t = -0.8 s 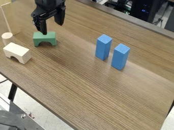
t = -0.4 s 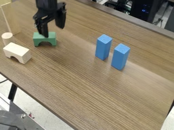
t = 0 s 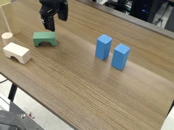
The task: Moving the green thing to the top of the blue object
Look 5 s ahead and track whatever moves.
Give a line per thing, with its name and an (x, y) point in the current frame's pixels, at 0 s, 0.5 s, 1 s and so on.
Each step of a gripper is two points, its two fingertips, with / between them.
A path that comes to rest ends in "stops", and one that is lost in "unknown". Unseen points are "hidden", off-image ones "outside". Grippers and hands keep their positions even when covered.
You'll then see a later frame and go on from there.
green arch block: (45, 39) (45, 39) (45, 39) (45, 39) (45, 39) (46, 37) (51, 24) (61, 13) (71, 12) (82, 20) (95, 31)
black robot gripper: (51, 30)/(63, 20) (52, 32)/(60, 22) (47, 34)/(54, 23) (41, 36)/(48, 25) (38, 44)/(45, 32) (41, 43)/(45, 33) (44, 30)/(50, 20) (53, 19)/(61, 9) (63, 19)/(73, 8) (74, 27)/(85, 15) (86, 37)/(97, 25)

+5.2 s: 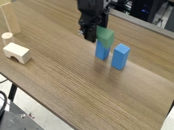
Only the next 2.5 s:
green arch block: (101, 35) (106, 38) (111, 37) (114, 36) (116, 36) (117, 37)
black robot gripper: (92, 41)/(103, 28) (97, 44)/(108, 31) (101, 43)/(112, 31) (105, 42)/(116, 30) (108, 42)/(118, 30) (109, 43)/(119, 31)

